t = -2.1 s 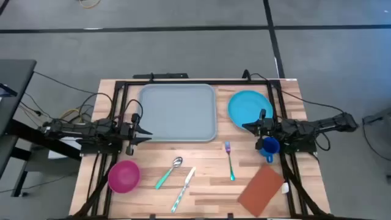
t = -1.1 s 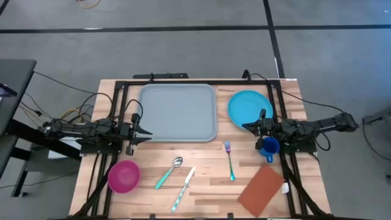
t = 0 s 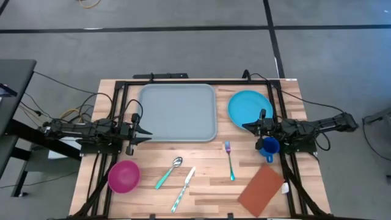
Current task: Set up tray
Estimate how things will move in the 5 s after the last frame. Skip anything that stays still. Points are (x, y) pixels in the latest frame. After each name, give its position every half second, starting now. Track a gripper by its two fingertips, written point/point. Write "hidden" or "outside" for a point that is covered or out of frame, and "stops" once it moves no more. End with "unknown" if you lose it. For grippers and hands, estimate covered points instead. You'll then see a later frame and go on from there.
robot's left gripper: (152, 135)/(152, 138) (152, 135)/(152, 138) (152, 135)/(152, 138) (153, 134)/(152, 138) (153, 133)/(152, 137) (150, 133)/(150, 137) (149, 123)/(149, 126) (141, 110)/(142, 113) (143, 107)/(144, 111) (152, 108)/(153, 111) (153, 108)/(154, 111)
robot's right gripper: (242, 126)/(242, 126) (242, 126)/(242, 126) (242, 126)/(242, 126) (242, 126)/(242, 126) (242, 126)/(242, 126) (242, 126)/(242, 126) (242, 125)/(242, 125) (242, 125)/(242, 125) (246, 118)/(246, 118) (250, 111)/(250, 111) (253, 103)/(253, 103)

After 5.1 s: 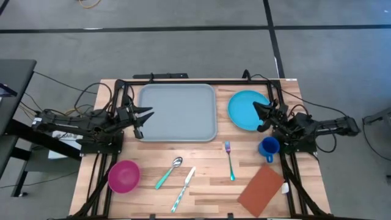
blue mug: (269, 148) (269, 148) (269, 148) (269, 148) (269, 148) (269, 149) (269, 150) (266, 150) (252, 150) (222, 113) (211, 94)
robot's right gripper: (253, 103)/(253, 103) (253, 102)/(253, 102) (248, 108)/(250, 103) (255, 124)/(257, 119) (266, 138)/(269, 133) (267, 140)/(270, 136) (266, 142)/(268, 138) (266, 144)/(268, 140) (255, 142)/(255, 142) (221, 102)/(221, 102) (217, 89)/(217, 89)

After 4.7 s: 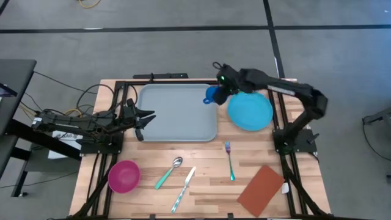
blue mug: (213, 94) (210, 95) (206, 95) (205, 94) (205, 92) hidden hidden (204, 89) stops
robot's right gripper: (222, 91)/(222, 91) (215, 90)/(215, 90) (211, 92)/(212, 90) (212, 89)/(214, 85) (207, 83)/(209, 79) (200, 107)/(200, 107) (203, 107)/(203, 107) (206, 98)/(206, 98) (205, 97)/(205, 97) (205, 102)/(205, 102) (217, 91)/(217, 91)

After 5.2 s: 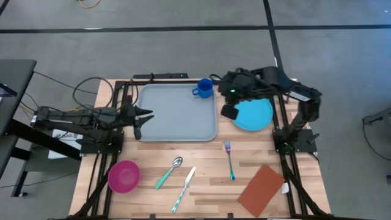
light blue plate: (250, 110) (250, 110) (250, 110) (250, 110) (250, 110) (251, 109) (241, 116) (204, 121) (177, 121) (178, 118) (179, 114)
robot's left gripper: (154, 112)/(155, 115) (160, 109)/(161, 113) (160, 109)/(161, 112) (160, 111)/(161, 114) (160, 111)/(161, 114) (160, 111)/(161, 114) (160, 111)/(161, 114) (161, 110)/(162, 113) (157, 103)/(159, 106) (150, 99)/(152, 102) (151, 102)/(152, 105)
robot's right gripper: (225, 95)/(225, 95) (235, 97)/(236, 94) (245, 121)/(248, 115) (240, 131)/(242, 126) (239, 130)/(241, 126) (244, 128)/(245, 125) (243, 136)/(243, 136) (202, 147)/(202, 147) (184, 144)/(184, 144) (186, 134)/(186, 134) (188, 132)/(187, 129)

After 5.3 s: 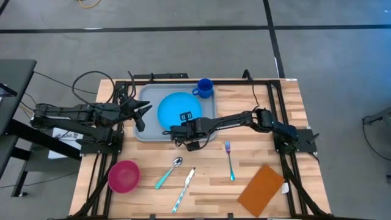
robot's left gripper: (150, 102)/(152, 105) (150, 102)/(152, 105) (150, 108)/(152, 110) (148, 113)/(150, 116) (148, 113)/(150, 116) (161, 115)/(162, 119) (173, 126)/(174, 129) (173, 134)/(173, 137) (170, 141)/(171, 145) (156, 165)/(157, 167) (149, 179)/(149, 180)
robot's right gripper: (186, 132)/(185, 128) (184, 137)/(183, 132) (202, 140)/(202, 134) (206, 153)/(206, 147) (237, 139)/(238, 134) (240, 146)/(242, 142) (235, 153)/(237, 149) (232, 158)/(235, 154) (231, 159)/(233, 155) (228, 160)/(231, 156) (223, 159)/(225, 155)

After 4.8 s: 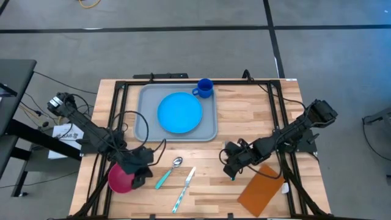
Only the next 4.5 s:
robot's left gripper: (153, 176)/(153, 176) (148, 183)/(149, 186) (136, 194)/(138, 196) (136, 187)/(137, 189) (136, 181)/(136, 181) (139, 178)/(139, 179) (141, 178)/(141, 178) (141, 178)/(141, 179) (136, 174)/(138, 178) (138, 175)/(141, 178)
robot's right gripper: (225, 160)/(227, 156) (222, 156)/(224, 152) (214, 144)/(215, 139) stops

